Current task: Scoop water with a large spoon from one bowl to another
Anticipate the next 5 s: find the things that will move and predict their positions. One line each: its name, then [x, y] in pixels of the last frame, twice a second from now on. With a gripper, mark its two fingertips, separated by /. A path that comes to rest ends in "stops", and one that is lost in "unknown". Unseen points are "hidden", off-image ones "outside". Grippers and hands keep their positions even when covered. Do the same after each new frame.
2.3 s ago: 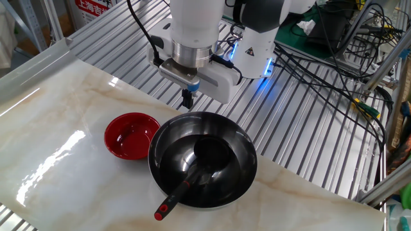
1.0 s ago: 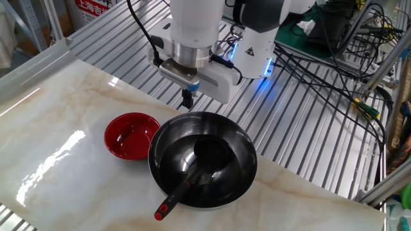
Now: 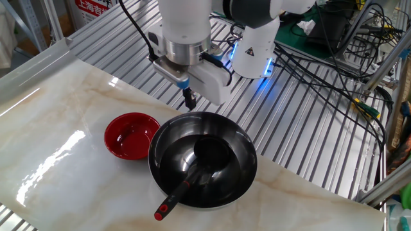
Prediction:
gripper: [191, 107]/[191, 107] [196, 113]/[196, 113] [202, 123]/[202, 123] [207, 130]/[207, 130] [207, 130]/[207, 130] [206, 131]/[206, 131] [206, 137]/[206, 137] [203, 148]/[203, 148] [199, 161]/[199, 161] [195, 167]/[195, 167] [191, 169]/[191, 169]

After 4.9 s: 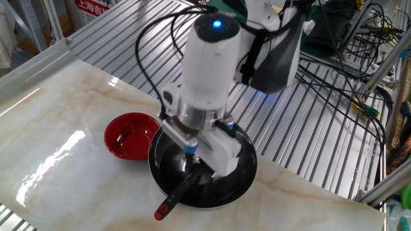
gripper: [191, 169]/[191, 169] [186, 174]/[186, 174] [181, 180]/[181, 180] [181, 180]/[181, 180] [181, 181]/[181, 181] [182, 181]/[182, 181] [183, 182]/[183, 182] [183, 182]/[183, 182] [182, 184]/[182, 184] [182, 186]/[182, 186] [181, 191]/[181, 191]

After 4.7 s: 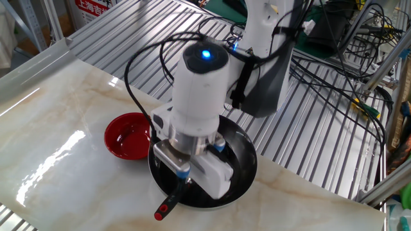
gripper: [181, 189]/[181, 189] [181, 191]/[181, 191] [181, 191]/[181, 191] [181, 191]/[181, 191] [181, 191]/[181, 191] [169, 179]/[194, 203] [165, 188]/[191, 213] [163, 192]/[189, 216] [158, 200]/[185, 224] stops

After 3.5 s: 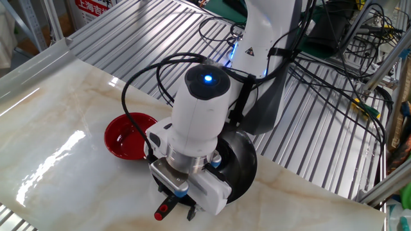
gripper: [163, 192]/[189, 216] [158, 200]/[185, 224] [158, 201]/[185, 225] [158, 201]/[185, 224] [158, 201]/[185, 224] [158, 201]/[185, 224] [158, 201]/[185, 224] [162, 205]/[181, 221] [164, 206]/[172, 213] [160, 204]/[169, 211] [159, 202]/[167, 209]

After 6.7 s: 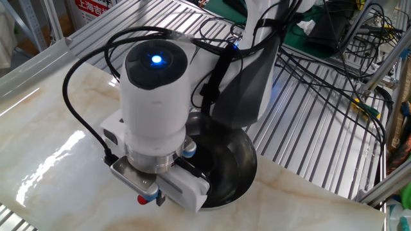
black ladle with red-tipped handle: [179, 171] [179, 168] [179, 162] [178, 161] [177, 162] [177, 164] [179, 168] [181, 171] [180, 171] [181, 171] [181, 167]
gripper: [149, 194]/[158, 201] [148, 190]/[157, 197] [146, 181]/[155, 188] [144, 180]/[153, 187] [143, 180]/[152, 187] [144, 181]/[152, 189] [145, 182]/[153, 190] [145, 184]/[153, 191] [145, 184]/[153, 191] [145, 182]/[153, 189] [146, 180]/[153, 188]

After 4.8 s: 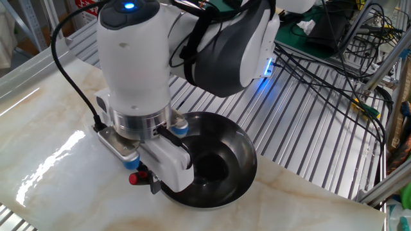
black ladle with red-tipped handle: [181, 170] [180, 163] [172, 148] [155, 136] [141, 130] [131, 126] [122, 122] [115, 120] stops
gripper: [146, 182]/[154, 189] [144, 176]/[152, 183] [136, 156]/[143, 163] [120, 141]/[127, 148] [103, 133]/[111, 140] [86, 127]/[94, 134] [81, 126]/[89, 133] [75, 124]/[83, 130] stops

